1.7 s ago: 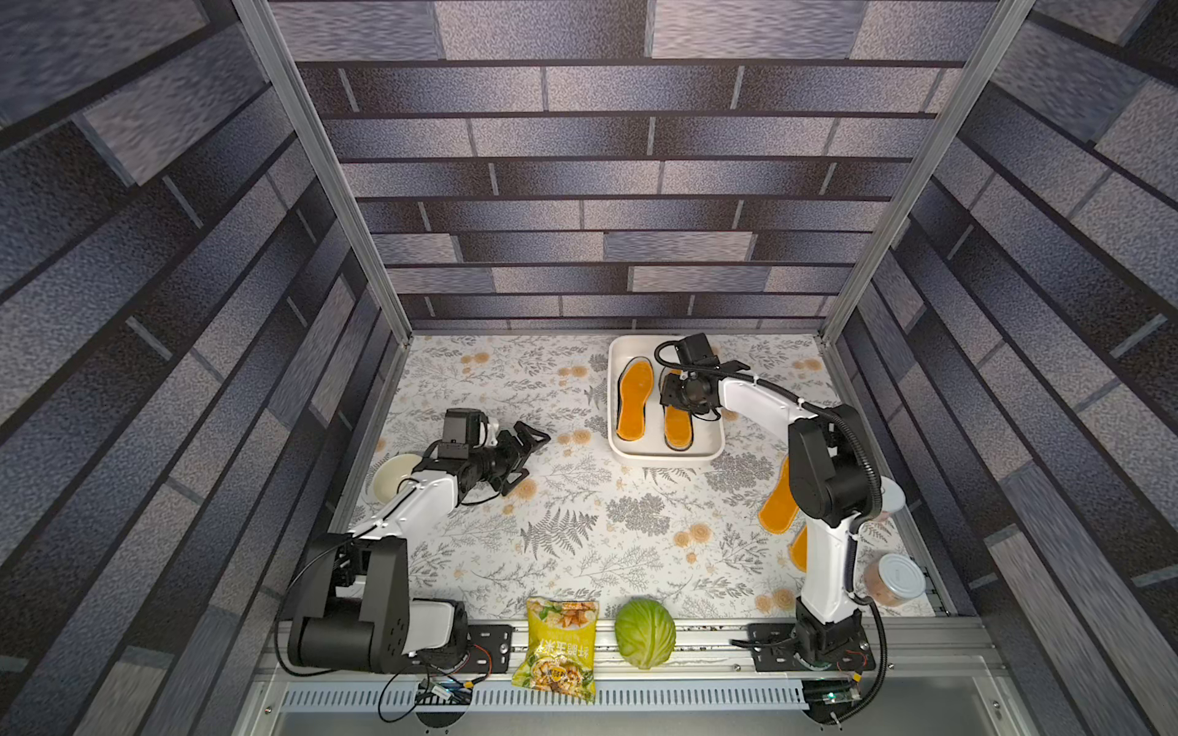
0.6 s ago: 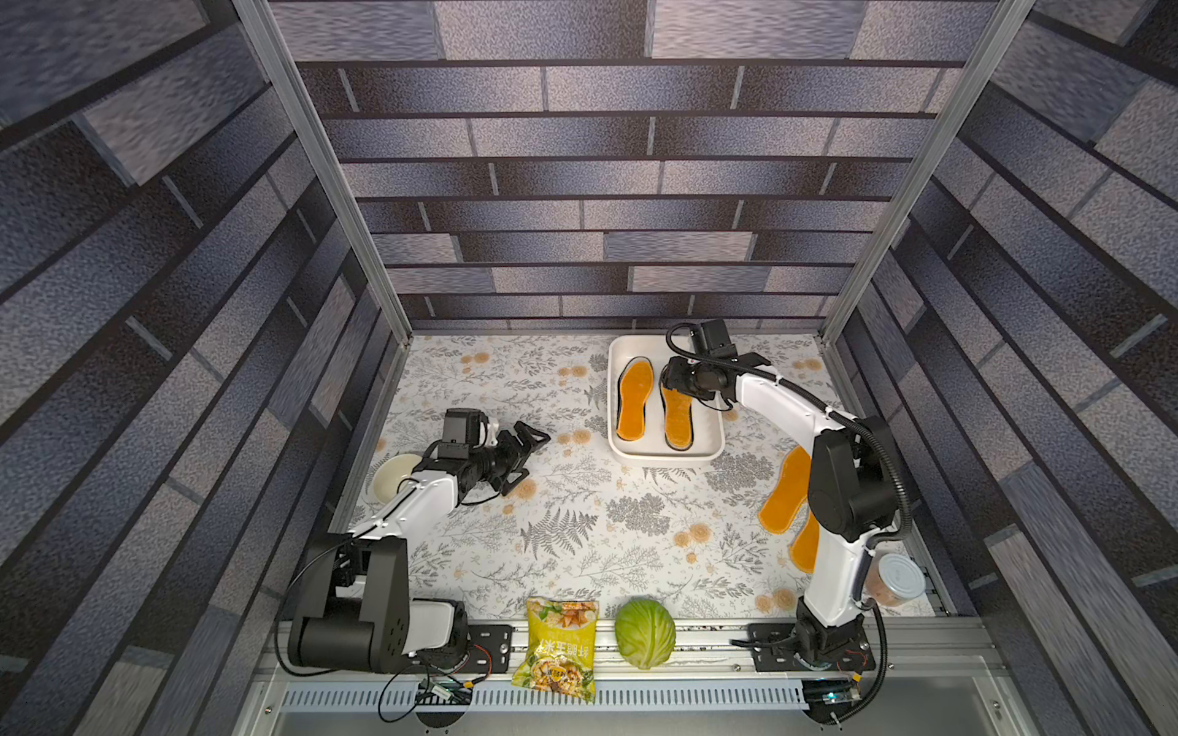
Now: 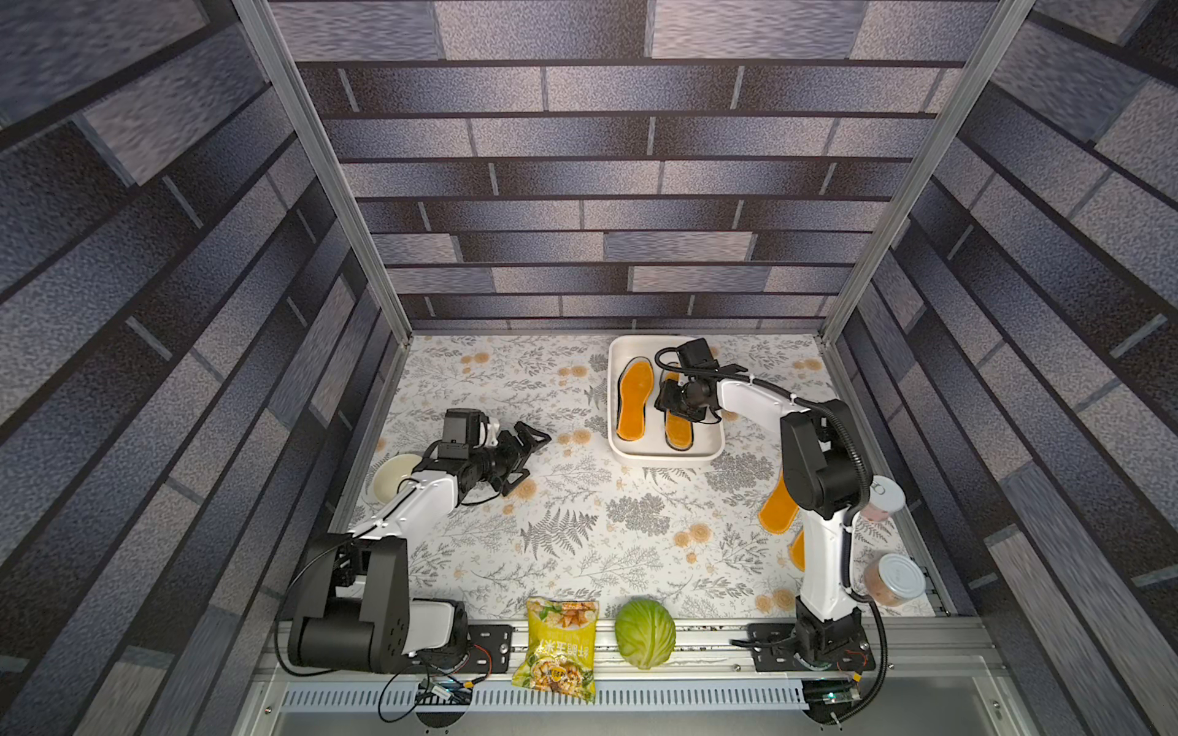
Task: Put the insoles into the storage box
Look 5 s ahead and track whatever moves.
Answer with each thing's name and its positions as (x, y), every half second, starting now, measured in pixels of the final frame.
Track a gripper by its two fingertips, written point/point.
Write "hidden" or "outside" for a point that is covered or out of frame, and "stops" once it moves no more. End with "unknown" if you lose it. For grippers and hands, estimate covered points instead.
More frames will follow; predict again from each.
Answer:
orange insole: (790, 489) (790, 489) (790, 489) (790, 489) (790, 489) (790, 489) (789, 488) (787, 484) (784, 480) (778, 474) (777, 462)
robot's right gripper: (657, 404)/(678, 411) (658, 377)/(679, 384) (715, 415)/(744, 427) (754, 481)/(790, 505) (764, 487)/(801, 515) (759, 493)/(795, 518) (763, 486)/(795, 509) (767, 488)/(792, 505) (770, 488)/(787, 500) (770, 479)/(780, 485) (770, 473)/(778, 478)

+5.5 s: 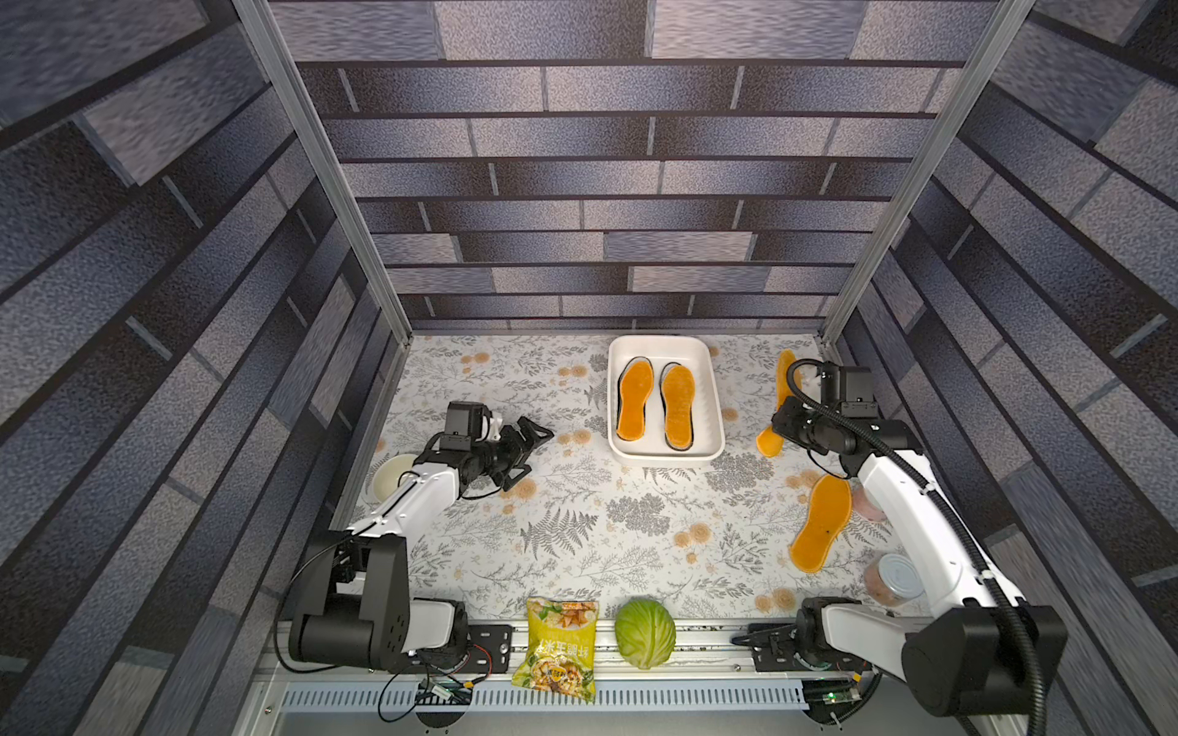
orange insole: (779, 405) (718, 385) (664, 381) (641, 390) stops
robot's right gripper: (775, 418)/(781, 421) (716, 392)/(722, 393) (654, 390)/(661, 392) (641, 402)/(648, 404) (631, 404)/(639, 406) (631, 410)/(640, 413) stops

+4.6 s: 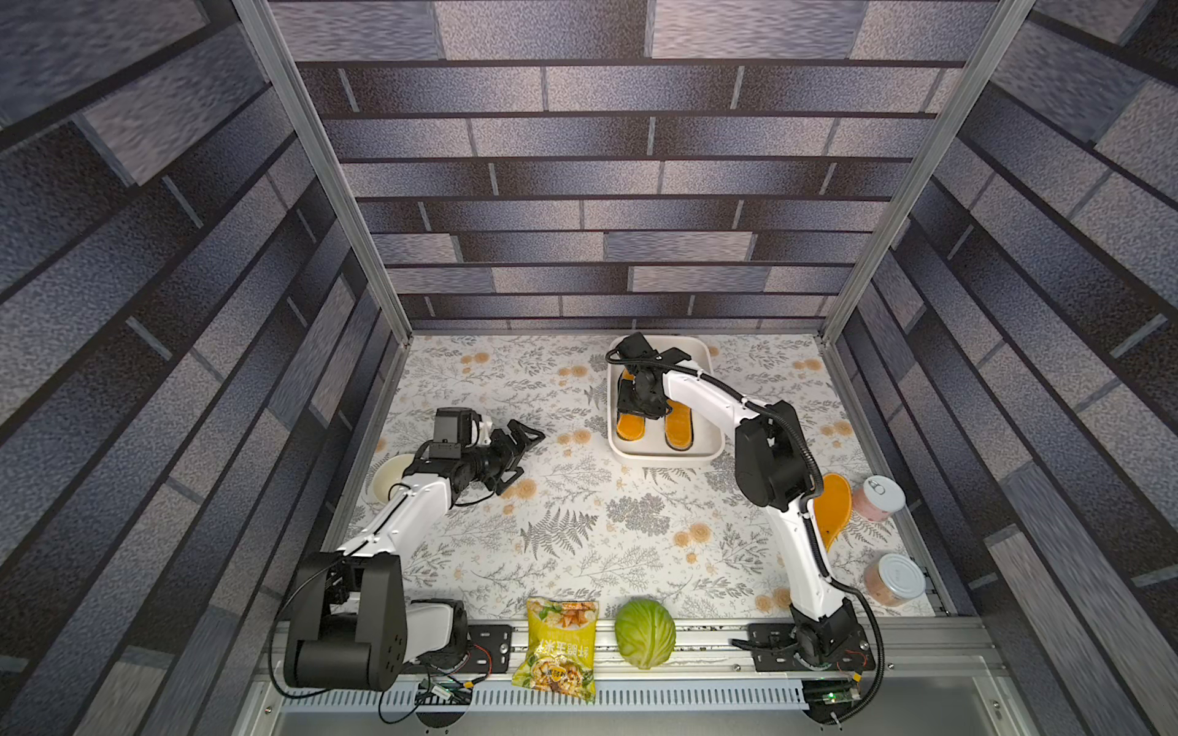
orange insole: (821, 523) (821, 523) (821, 523) (821, 523) (821, 523) (821, 523) (821, 523) (821, 523) (821, 523) (812, 511) (806, 504)
robot's right gripper: (623, 409)/(641, 413) (621, 407)/(644, 412) (617, 401)/(642, 405) (616, 401)/(640, 406) (671, 385)/(707, 396) (744, 473)/(789, 498) (781, 511)/(826, 546) (784, 527)/(828, 563) (780, 522)/(823, 556) (770, 511)/(811, 542) (762, 505)/(801, 533)

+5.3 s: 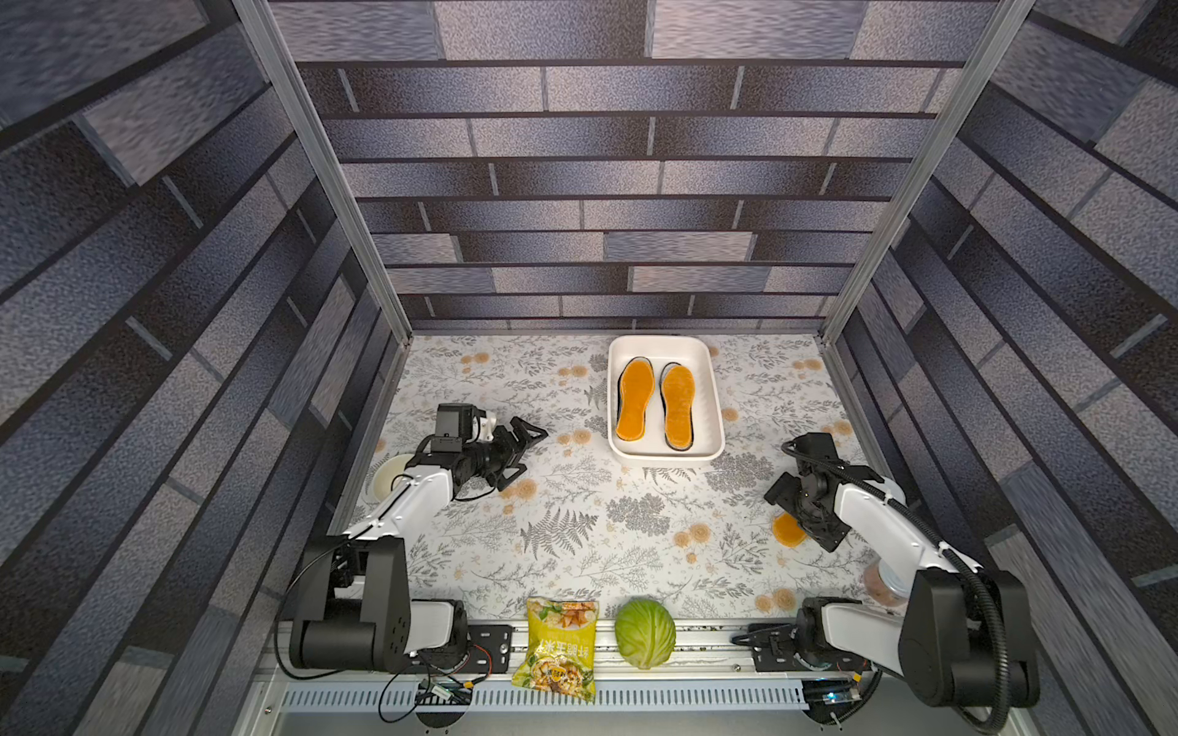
orange insole: (806, 504) (806, 504) (806, 504) (803, 500) (799, 494) (793, 486) (788, 478) (743, 435) (699, 391) (684, 394) (679, 402)
robot's right gripper: (778, 502)/(819, 536) (781, 504)/(820, 536) (782, 503)/(817, 534) (785, 507)/(810, 529) (786, 506)/(801, 518) (780, 500)/(789, 507) (777, 494)/(782, 497) (748, 414)/(752, 416) (692, 399)/(696, 400) (682, 419)/(687, 420) (676, 418)/(686, 420)

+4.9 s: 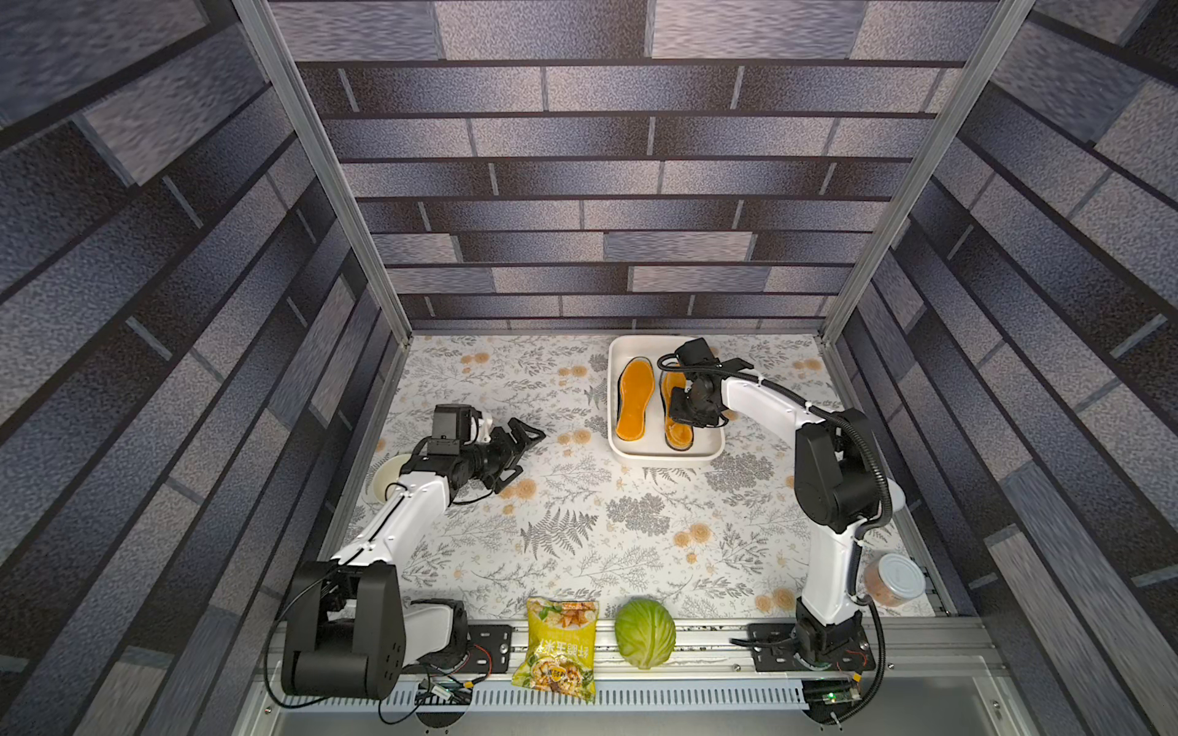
robot's left gripper: (522, 468)/(544, 436) (522, 468)/(544, 436) (522, 468)/(544, 436) (522, 468)/(544, 436) (522, 468)/(544, 436) (522, 468)/(544, 435) (517, 453)/(540, 423) (486, 422)/(519, 403) (456, 433)/(499, 422) (436, 451)/(480, 440) (436, 437)/(479, 427)
robot's right gripper: (676, 418)/(685, 420) (674, 420)/(684, 422) (670, 418)/(687, 422) (666, 410)/(691, 414) (653, 396)/(678, 403) (649, 407)/(674, 414) (670, 368)/(698, 371) (752, 412)/(787, 416) (749, 430)/(785, 432) (751, 433)/(795, 438) (753, 426)/(799, 432)

